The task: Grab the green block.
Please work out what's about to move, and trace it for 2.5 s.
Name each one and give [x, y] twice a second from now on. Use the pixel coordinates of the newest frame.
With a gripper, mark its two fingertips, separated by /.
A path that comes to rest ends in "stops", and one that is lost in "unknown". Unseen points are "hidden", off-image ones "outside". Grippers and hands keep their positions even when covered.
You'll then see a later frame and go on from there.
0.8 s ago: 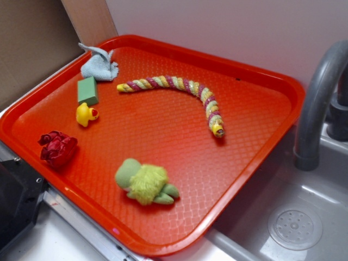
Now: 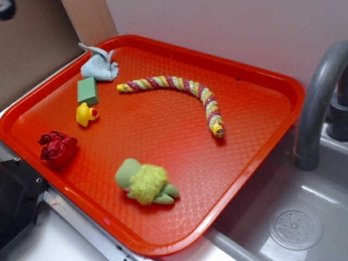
robot's right gripper: outside/[6, 9] [9, 41]/[50, 25] [49, 64]/[86, 51] [67, 79]/[103, 68] [75, 89]/[109, 79] [83, 89]/[109, 82]

